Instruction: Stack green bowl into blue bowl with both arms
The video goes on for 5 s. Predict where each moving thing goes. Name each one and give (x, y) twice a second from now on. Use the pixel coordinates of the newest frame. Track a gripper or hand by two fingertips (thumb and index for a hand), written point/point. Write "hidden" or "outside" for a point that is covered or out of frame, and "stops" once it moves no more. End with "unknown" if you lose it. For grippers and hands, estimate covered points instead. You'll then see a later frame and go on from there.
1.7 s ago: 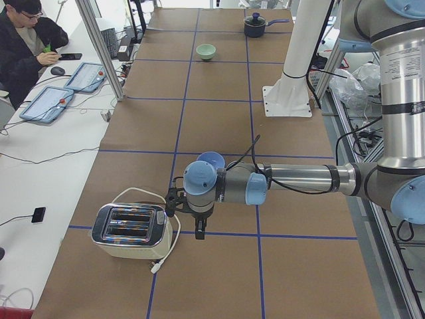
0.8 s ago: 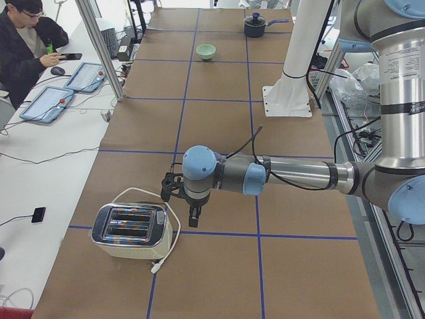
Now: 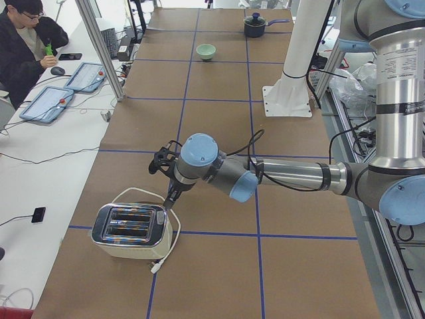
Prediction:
blue bowl: hidden hidden (211, 164) (209, 165) (209, 151) (209, 135) (211, 113) (213, 91) (213, 93) (214, 94) hidden
person's hand: (53, 56)/(58, 60) (55, 55)/(61, 58) (57, 54)/(65, 57) stops
robot's left gripper: (167, 202)/(181, 181) (181, 192)/(190, 172) (198, 188)/(203, 171) (206, 183)/(209, 172) (208, 173)/(208, 173) (206, 144)/(206, 143) (205, 112)/(206, 112) (212, 101)/(212, 100) (212, 103)/(212, 103) (212, 102)/(213, 98) (204, 104)/(208, 92)
robot's right gripper: (208, 11)/(205, 7) (206, 21)/(205, 16) (208, 27)/(207, 21) stops

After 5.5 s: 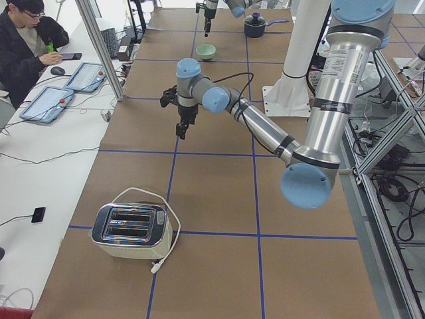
green bowl: (206, 52) (206, 52) (206, 52) (206, 52) (205, 52) (201, 52) (197, 54) (203, 71) (209, 81) (214, 89) (214, 91)
robot's left gripper: (183, 139)/(192, 126) (171, 213)/(186, 193) (183, 254)/(199, 230) (185, 256)/(200, 232) (187, 257)/(202, 233) (190, 258)/(202, 233) (193, 255)/(202, 229) stops
robot's right gripper: (206, 39)/(206, 33) (204, 44)/(203, 38) (201, 49)/(201, 45) (204, 50)/(203, 48) (205, 49)/(205, 49) (203, 48)/(203, 48) (198, 50)/(198, 50) (207, 69)/(207, 68) (215, 81)/(216, 81) (217, 85)/(217, 84) (217, 86)/(217, 85)

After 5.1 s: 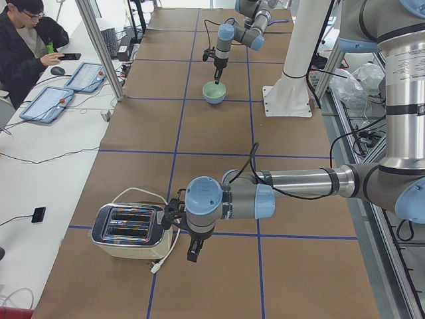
robot's left gripper: (195, 255)/(204, 229) (195, 255)/(204, 229) (195, 255)/(204, 229) (195, 255)/(204, 229) (193, 246)/(198, 220) (190, 234)/(196, 209) (190, 230)/(196, 206) (197, 236)/(202, 211) stops
robot's right gripper: (217, 86)/(217, 85) (218, 86)/(218, 86) (217, 86)/(218, 86) (209, 82)/(212, 76) (194, 59)/(196, 51) (193, 28)/(192, 21) (213, 11)/(212, 4) (222, 4)/outside stops

